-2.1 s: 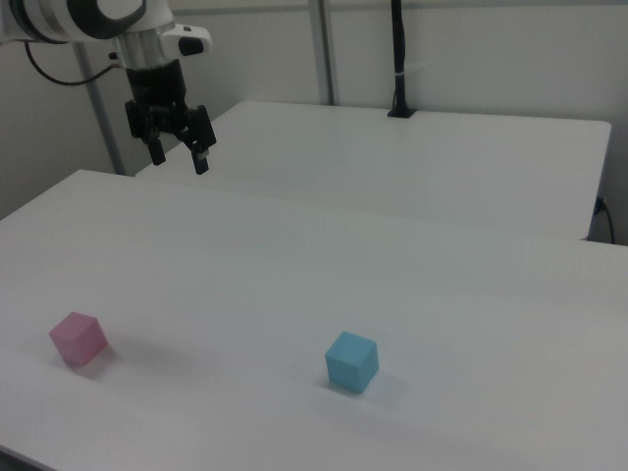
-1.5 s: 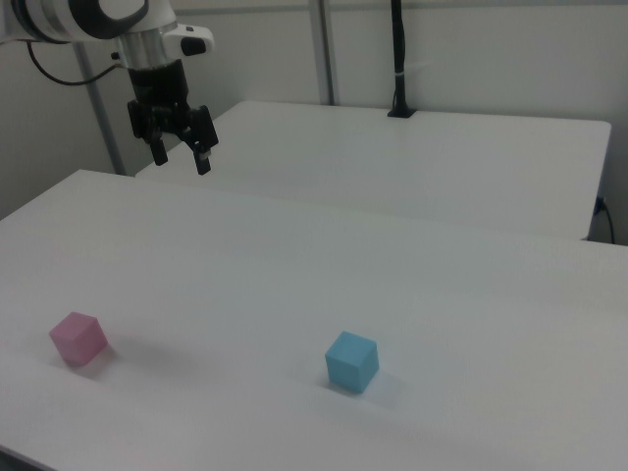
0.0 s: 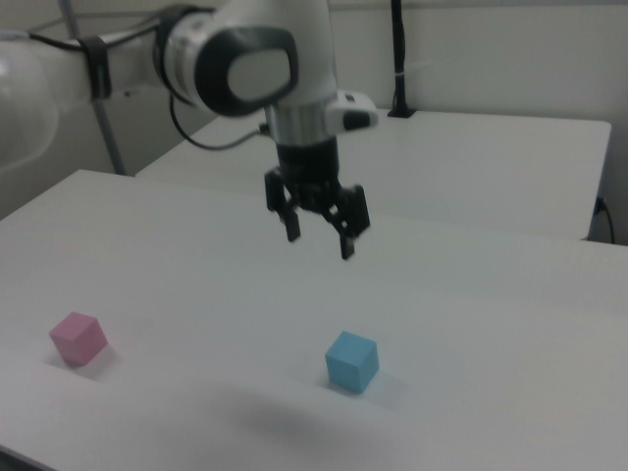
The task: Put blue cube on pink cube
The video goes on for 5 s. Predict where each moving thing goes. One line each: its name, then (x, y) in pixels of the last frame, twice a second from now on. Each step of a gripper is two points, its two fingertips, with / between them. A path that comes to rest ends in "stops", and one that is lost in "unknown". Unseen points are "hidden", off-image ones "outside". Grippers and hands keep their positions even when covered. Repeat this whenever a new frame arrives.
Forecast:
blue cube: (352, 362) (352, 362) (352, 362) (352, 363) (352, 363) (335, 311) (317, 258) (300, 205) (208, 185) (122, 168) (95, 171)
gripper: (346, 252)/(297, 237) (370, 324)/(324, 306) (372, 361)/(327, 342) (378, 365)/(334, 347) (373, 372)/(337, 358) (376, 355)/(346, 344) (365, 258)/(331, 249) (319, 213)/(287, 206) (215, 179)/(189, 173) (133, 174)/(108, 171) (92, 174)/(66, 174)

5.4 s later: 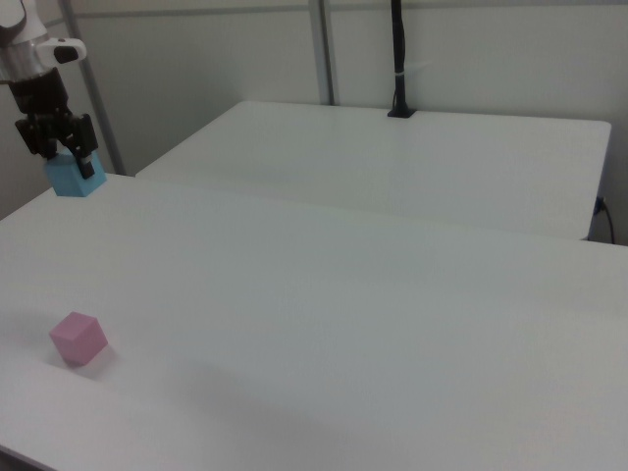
blue cube: (75, 173) (68, 231) (63, 279) (60, 300) (61, 305) (61, 310) stops
gripper: (89, 176)/(63, 175) (71, 229)/(45, 226) (77, 290)/(52, 286) (68, 305)/(47, 298) (68, 306)/(46, 299) (71, 315)/(49, 308) (75, 315)/(46, 305) (78, 308)/(45, 297) (50, 201)/(15, 194) (116, 171)/(72, 168) (210, 195)/(166, 188)

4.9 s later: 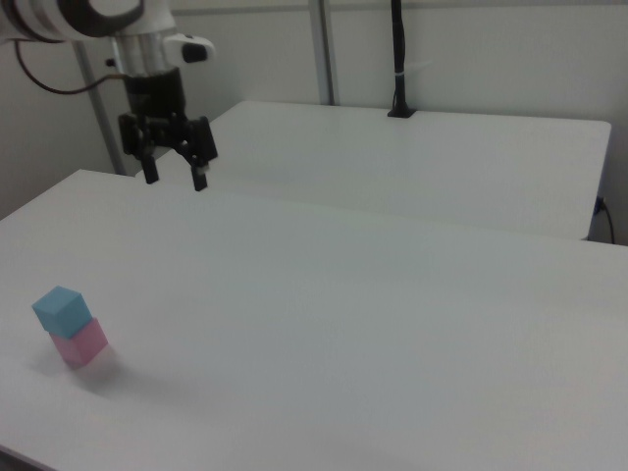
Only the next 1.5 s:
gripper: (201, 190)/(157, 184) (215, 190)/(171, 184) (214, 181)/(170, 175) (220, 177)/(176, 171)

